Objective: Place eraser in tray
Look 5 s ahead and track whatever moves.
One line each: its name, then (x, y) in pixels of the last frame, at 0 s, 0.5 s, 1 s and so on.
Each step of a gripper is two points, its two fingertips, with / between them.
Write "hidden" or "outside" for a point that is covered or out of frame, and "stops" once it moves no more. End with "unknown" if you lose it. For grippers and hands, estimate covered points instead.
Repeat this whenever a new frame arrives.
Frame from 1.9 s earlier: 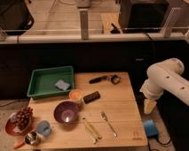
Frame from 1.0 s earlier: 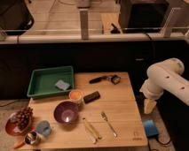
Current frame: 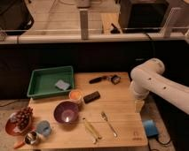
robot's right gripper: (136, 110)/(129, 89) (128, 109)/(120, 89) (123, 107)/(114, 88) (116, 105)/(106, 87) (109, 104)/(99, 87) (105, 104)/(95, 87) (104, 104)/(93, 89) (103, 105)/(92, 90) (103, 106)/(93, 91) (102, 107)/(92, 92) (102, 104)/(92, 89)

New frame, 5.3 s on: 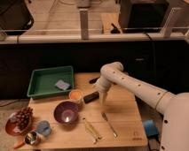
black rectangular eraser: (92, 97) (92, 97) (92, 97) (96, 97) (100, 97) (105, 96) (106, 95) (104, 93) (102, 90) (100, 88) (98, 85)
robot's right gripper: (100, 102)/(90, 87) (95, 102)/(86, 88) (94, 103)/(86, 89) (92, 101)/(87, 93) (91, 98)/(89, 95) (97, 98)/(94, 93) (110, 96)/(108, 90) (113, 93)/(111, 87) (108, 87)/(108, 86) (103, 86)/(102, 83) (96, 83)/(96, 82)

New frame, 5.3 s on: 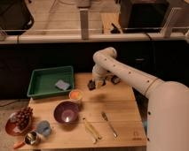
black rectangular eraser: (96, 84) (90, 84) (85, 85) (76, 80) (66, 75) (52, 75) (50, 77) (47, 76) (50, 84) stops
robot's right gripper: (94, 84)/(93, 82) (88, 84)/(87, 83) (83, 85)/(83, 83) (76, 75)/(76, 74) (67, 71)/(67, 70) (51, 73)/(49, 71) (51, 79)/(43, 69) (51, 81)/(39, 67) (52, 81)/(40, 66) stops

